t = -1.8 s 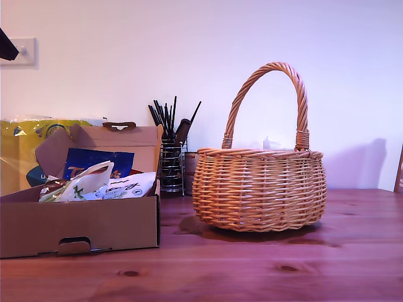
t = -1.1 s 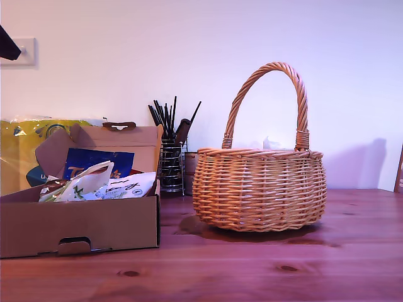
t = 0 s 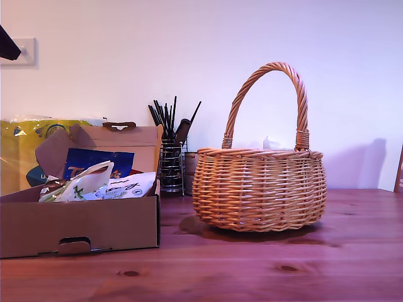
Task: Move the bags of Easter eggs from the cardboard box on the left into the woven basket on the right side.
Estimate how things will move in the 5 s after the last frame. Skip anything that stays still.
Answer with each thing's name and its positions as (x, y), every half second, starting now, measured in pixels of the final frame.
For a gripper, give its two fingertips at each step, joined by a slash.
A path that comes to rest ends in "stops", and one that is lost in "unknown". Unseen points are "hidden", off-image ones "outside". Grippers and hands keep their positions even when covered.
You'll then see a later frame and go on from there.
white and green chocolate bag: (74, 191) (74, 191) (74, 191) (74, 191) (74, 191) (74, 192) (72, 193) (67, 180) (63, 166) (146, 109) (221, 105)
left gripper: (17, 59)/(20, 53) (17, 59)/(20, 53) (25, 46)/(29, 40) (76, 99)/(79, 94) (83, 136)/(85, 130) (88, 172)/(90, 165) (85, 192)/(88, 183) (81, 170)/(86, 162) (77, 148)/(84, 142) (148, 86)/(154, 82) (217, 86)/(222, 82)
right gripper: outside outside outside (383, 70)/(379, 64) (379, 69)/(374, 61) (375, 68)/(370, 59) stops

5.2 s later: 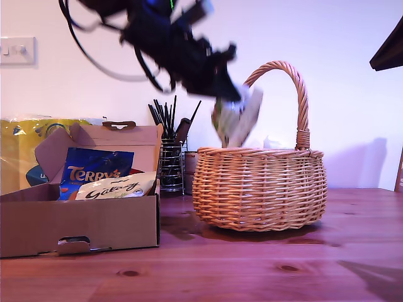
white and green chocolate bag: (237, 120) (244, 133) hidden hidden hidden hidden hidden hidden hidden hidden hidden
white Galaxy chocolate bag: (115, 197) (115, 197) (115, 197) (115, 197) (115, 197) (115, 197) (115, 197) (115, 197) (111, 198) (100, 202) (91, 203)
blue Terry's chocolate bag: (96, 182) (96, 182) (96, 182) (96, 182) (96, 182) (96, 182) (96, 182) (96, 182) (94, 182) (88, 182) (84, 184)
red Maltesers bag: (111, 193) (111, 193) (111, 193) (111, 193) (111, 193) (111, 193) (111, 193) (111, 193) (110, 193) (106, 193) (103, 193)
left gripper: (234, 102)/(240, 98) (245, 116)/(249, 113) (238, 124)/(248, 120) (212, 98)/(219, 94) (153, 109)/(157, 105) (120, 115)/(123, 111) (110, 121)/(113, 118) (124, 143)/(128, 135) (140, 165)/(147, 151) (113, 198)/(123, 186) (102, 209)/(109, 201)
right gripper: (375, 70)/(370, 62) (375, 70)/(370, 62) (375, 70)/(370, 62) (375, 70)/(370, 62) (375, 70)/(370, 62) (375, 71)/(370, 63) (375, 71)/(370, 63) (375, 71)/(370, 63) (374, 74)/(369, 66) (371, 80)/(367, 72) (371, 82)/(366, 74)

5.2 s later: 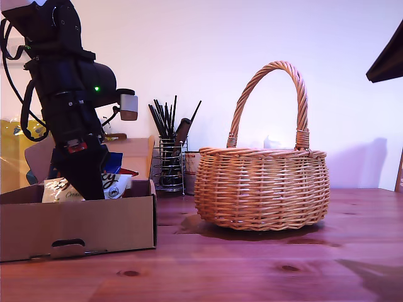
white Galaxy chocolate bag: (88, 203) (97, 197) (111, 148) (168, 103) (220, 105) (251, 126) (248, 139) (246, 153) (244, 167) stops
brown cardboard box: (75, 204) (80, 211) (82, 214) stops
left gripper: (99, 211)/(104, 205) (109, 207)/(114, 201) (125, 152)/(130, 147) (178, 99)/(183, 94) (228, 101)/(232, 96) (260, 123)/(264, 119) (229, 114)/(233, 110) (199, 105)/(203, 102) (168, 96)/(172, 93) (106, 87)/(110, 84) (78, 97)/(81, 90)

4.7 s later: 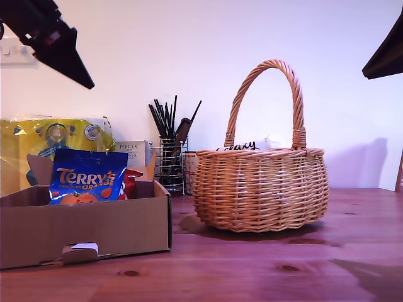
blue Terry's chocolate bag: (87, 186) (87, 186) (87, 186) (87, 186) (83, 193) (81, 187) (81, 172) (80, 157) (164, 82) (217, 104) (249, 118)
red Maltesers bag: (105, 194) (105, 194) (105, 194) (105, 194) (104, 195) (101, 196) (99, 196) (96, 196) stops
left gripper: (90, 89)/(94, 86) (69, 103)/(72, 94) (94, 132)/(98, 129) (84, 174)/(87, 165) (90, 205)/(94, 196) (91, 206)/(96, 198) (90, 187)/(96, 180) (90, 168)/(95, 162) (182, 89)/(187, 84) (231, 108)/(236, 103) (266, 123)/(269, 118)
right gripper: (367, 79)/(363, 70) (368, 79)/(363, 71) (368, 79)/(363, 71) (368, 79)/(363, 71) (359, 74)/(353, 65) (350, 72)/(345, 63) (343, 72)/(337, 62) (335, 72)/(328, 62) (333, 73)/(327, 62) stops

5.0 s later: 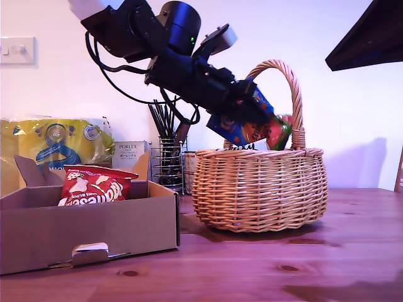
blue Terry's chocolate bag: (249, 118) (240, 136) (237, 143) stops
red Maltesers bag: (95, 196) (95, 196) (95, 196) (95, 196) (95, 196) (95, 196) (95, 196) (103, 199) (106, 213) (104, 216) (104, 216)
left gripper: (266, 123)/(269, 118) (244, 112)/(256, 108) (180, 121)/(188, 117) (113, 123)/(118, 121) (89, 124)/(94, 122) (76, 126)/(79, 123) (79, 160)/(83, 157) (90, 182)/(94, 179) (109, 189)/(117, 185) (85, 194)/(111, 192) (72, 196)/(115, 193)
right gripper: (332, 70)/(326, 60) (331, 70)/(325, 59) (331, 69)/(325, 59) (327, 64)/(321, 53) stops

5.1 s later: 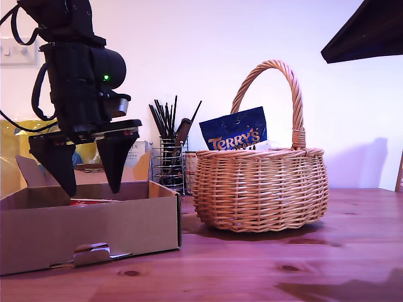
blue Terry's chocolate bag: (237, 143) (237, 143) (237, 143) (237, 143) (237, 143) (237, 143) (237, 143) (237, 143) (241, 143) (240, 146) (243, 150)
red Maltesers bag: (104, 216) (104, 216) (111, 217) (128, 218) (129, 215) (130, 211) (161, 165) (198, 117) (255, 94) (255, 129) (253, 139)
brown cardboard box: (87, 216) (87, 216) (95, 217) (115, 217) stops
left gripper: (72, 196)/(116, 193) (59, 195)/(113, 194) (73, 215)/(134, 204) (89, 224)/(150, 210) (100, 214)/(140, 206) (110, 204)/(129, 202) (140, 158)/(159, 157) (175, 111)/(195, 109) (231, 94)/(248, 91) (232, 133)/(249, 132) (225, 145)/(252, 143)
right gripper: (327, 63)/(321, 52) (326, 61)/(320, 50) (324, 58)/(318, 46) (322, 55)/(316, 43) stops

